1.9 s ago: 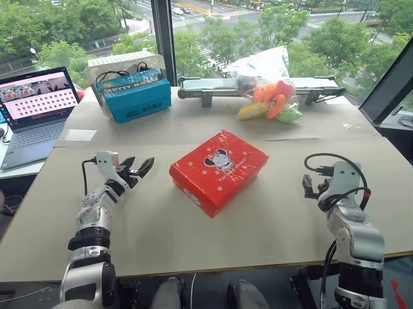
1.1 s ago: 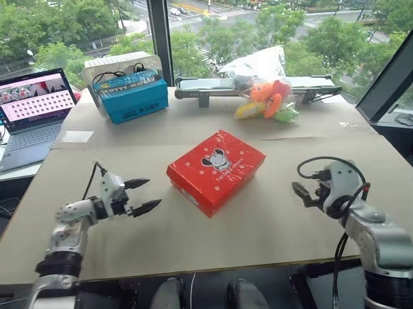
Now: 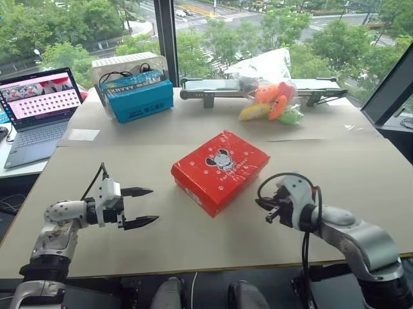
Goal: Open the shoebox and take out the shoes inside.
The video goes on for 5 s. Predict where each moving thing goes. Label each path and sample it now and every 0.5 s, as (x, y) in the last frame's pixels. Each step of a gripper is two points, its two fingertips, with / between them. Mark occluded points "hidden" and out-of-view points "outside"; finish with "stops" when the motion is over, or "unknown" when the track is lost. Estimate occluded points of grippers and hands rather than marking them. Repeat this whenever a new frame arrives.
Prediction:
red shoebox: (218, 171) (218, 171) (214, 169) (209, 167) (192, 145) (199, 161) (200, 164) (200, 164) (198, 163) (196, 162) (195, 162)
brown shoe: hidden hidden hidden (216, 174) (216, 174) (216, 174) (216, 174) (216, 174) (220, 173) (221, 171) (242, 164)
left gripper: (154, 191)/(159, 216) (155, 191)/(161, 218) (153, 191)/(160, 218) (150, 190)/(159, 216) (141, 196)/(152, 222) (145, 192)/(155, 219) (151, 192)/(160, 218) (156, 193)/(164, 220) stops
right gripper: (255, 200)/(272, 192) (243, 191)/(259, 181) (236, 182)/(253, 171) (221, 152)/(236, 141) (180, 108)/(196, 95) (205, 143)/(221, 133) (215, 162)/(223, 150) (209, 180)/(206, 167) (216, 183)/(207, 174) (218, 182)/(210, 176) (238, 173)/(234, 168)

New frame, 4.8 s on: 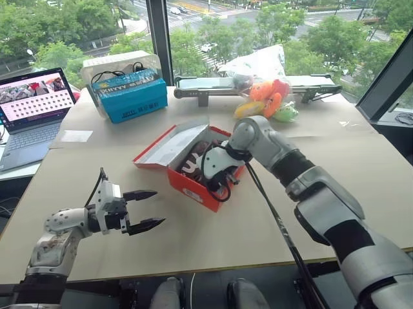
red shoebox: (195, 162) (194, 161) (193, 161) (193, 160) (193, 160) (193, 160) (193, 160) (193, 160) (193, 160) (188, 162) (201, 136)
brown shoe: (221, 167) (273, 160) (326, 153) (341, 158) (322, 170) (321, 176) stops
brown shoe: (197, 162) (195, 161) (194, 161) (194, 160) (194, 160) (194, 160) (194, 160) (194, 160) (193, 161) (190, 160) (196, 136)
right gripper: (218, 178)/(212, 173) (269, 165)/(268, 160) (319, 152)/(324, 147) (321, 152)/(332, 147) (271, 156)/(292, 155) (241, 108)/(256, 104) (218, 112)/(225, 106) (194, 157)/(203, 149) (180, 169)/(193, 161) (186, 169)/(193, 162) (196, 145)/(200, 141)

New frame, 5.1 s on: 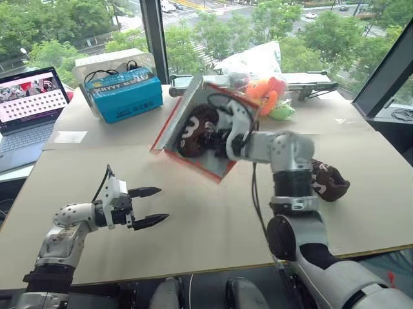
red shoebox: (204, 129) (199, 141) (195, 151) (192, 162) (190, 166) stops
brown shoe: (197, 131) (199, 142) (204, 129) (209, 117) (245, 134) (288, 173) (301, 192) (296, 194) (295, 193) (291, 193) (290, 194)
left gripper: (161, 189)/(170, 214) (163, 189)/(170, 214) (162, 191)/(169, 217) (160, 193)/(168, 219) (161, 197)/(168, 224) (164, 198)/(171, 225) (165, 199)/(172, 226) (165, 196)/(172, 223) (149, 191)/(164, 209) (131, 187)/(153, 196) (124, 185)/(149, 191)
right gripper: (197, 140)/(201, 135) (199, 152)/(203, 147) (206, 140)/(209, 135) (212, 128)/(215, 123) (249, 143)/(253, 138) (291, 177)/(295, 172) (305, 190)/(312, 180) (302, 177)/(317, 167) (289, 159)/(310, 158) (262, 177)/(286, 175) (252, 192)/(276, 187)

